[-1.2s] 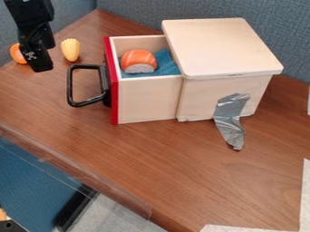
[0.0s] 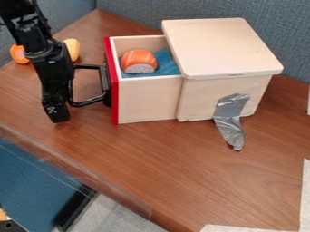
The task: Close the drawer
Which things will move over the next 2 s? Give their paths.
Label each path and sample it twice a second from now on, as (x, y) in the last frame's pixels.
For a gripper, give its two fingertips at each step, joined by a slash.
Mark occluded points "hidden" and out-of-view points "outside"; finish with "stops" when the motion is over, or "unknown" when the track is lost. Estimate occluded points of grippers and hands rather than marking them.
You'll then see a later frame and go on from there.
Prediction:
red-fronted wooden drawer: (145, 78) (168, 77) (191, 76) (208, 75) (213, 75)
black robot gripper: (62, 121)/(59, 114) (87, 117)/(84, 110) (112, 113)/(109, 107) (129, 109)/(126, 103) (125, 106)/(123, 100)

